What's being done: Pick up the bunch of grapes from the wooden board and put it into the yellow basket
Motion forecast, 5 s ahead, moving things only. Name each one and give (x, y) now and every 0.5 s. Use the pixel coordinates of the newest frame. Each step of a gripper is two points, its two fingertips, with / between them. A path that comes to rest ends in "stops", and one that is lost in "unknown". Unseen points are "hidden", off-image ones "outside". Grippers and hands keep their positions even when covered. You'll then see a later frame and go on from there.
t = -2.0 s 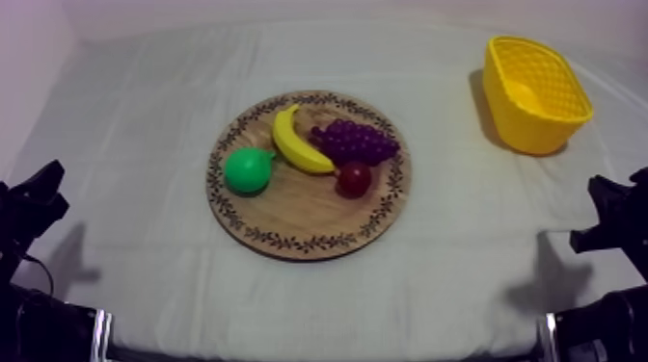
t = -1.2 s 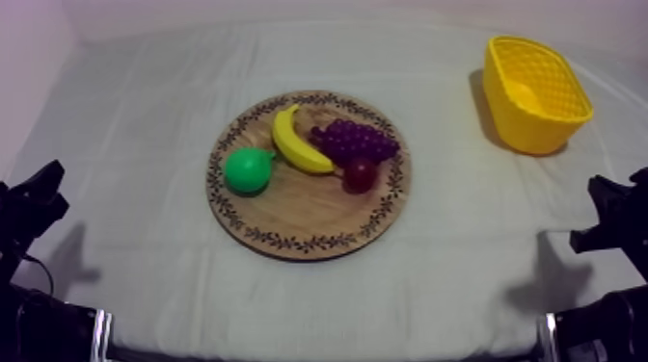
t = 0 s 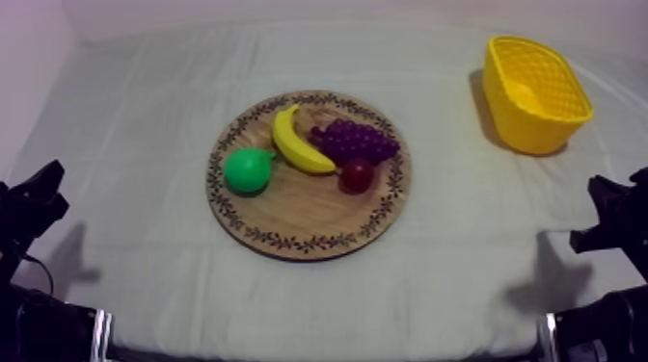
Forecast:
robot's right gripper: (599, 190)/(600, 190) (600, 190)/(600, 190) (599, 190)/(600, 190) (600, 190)/(600, 190) (600, 190)/(600, 190) (598, 188)/(599, 188) (607, 157)/(607, 156) (601, 114)/(602, 113) (578, 69)/(579, 69) (533, 38)/(533, 37) (501, 39)/(502, 38)

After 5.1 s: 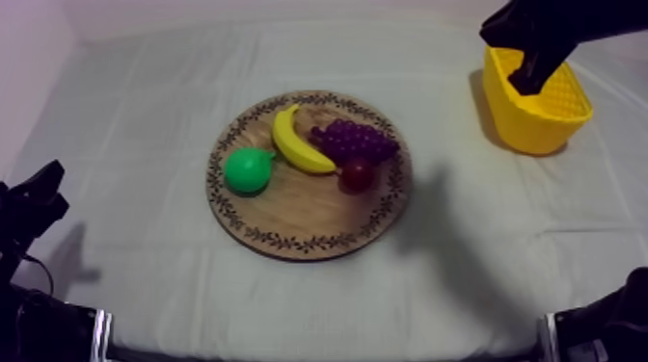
robot's right gripper: (497, 40)/(497, 39) (471, 31)/(472, 30) (435, 28)/(436, 27) (409, 15)/(410, 15) (384, 35)/(384, 34) (377, 54)/(386, 29) (371, 67)/(387, 19) (371, 92)/(385, 42) (372, 125)/(383, 76) (369, 135)/(379, 89) (355, 145)/(366, 101)

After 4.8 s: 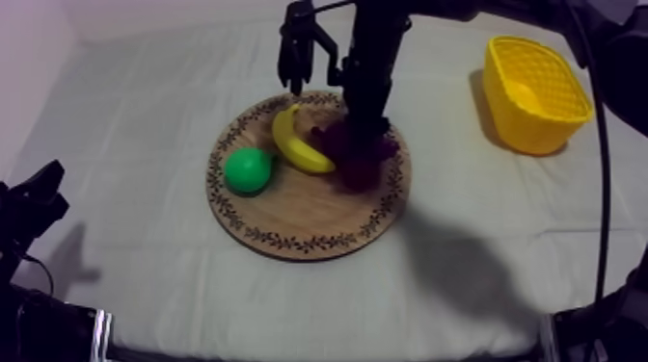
purple bunch of grapes: (355, 143) (355, 143) (355, 143) (354, 143) (360, 120) (390, 79) (427, 39) (472, 21) (507, 29) (542, 37) (552, 57)
dark red cherry: (355, 176) (354, 184) (348, 186) (350, 189) (358, 179) stops
robot's right gripper: (360, 141)/(370, 96) (355, 150)/(365, 108) (358, 162)/(368, 122) (358, 161)/(366, 128) (364, 142)/(372, 108) (384, 100)/(398, 67) (420, 57)/(441, 26) (468, 22)/outside (515, 9)/outside (542, 28)/(577, 23) (538, 60)/(573, 58)

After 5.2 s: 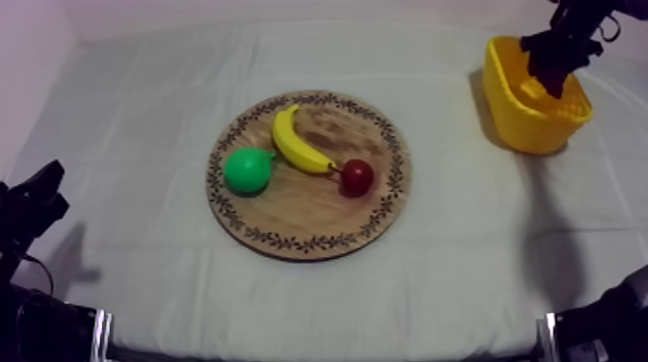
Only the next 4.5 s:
purple bunch of grapes: (550, 68) (529, 96) stops
robot's right gripper: (533, 72)/(567, 69) (521, 84)/(563, 81) (524, 79)/(572, 76) (550, 69)/(590, 67) (577, 76)/(609, 75) (596, 96)/(620, 95) (616, 125)/(623, 124) (618, 155)/(619, 155) (607, 176)/(607, 176) (597, 177)/(598, 177)

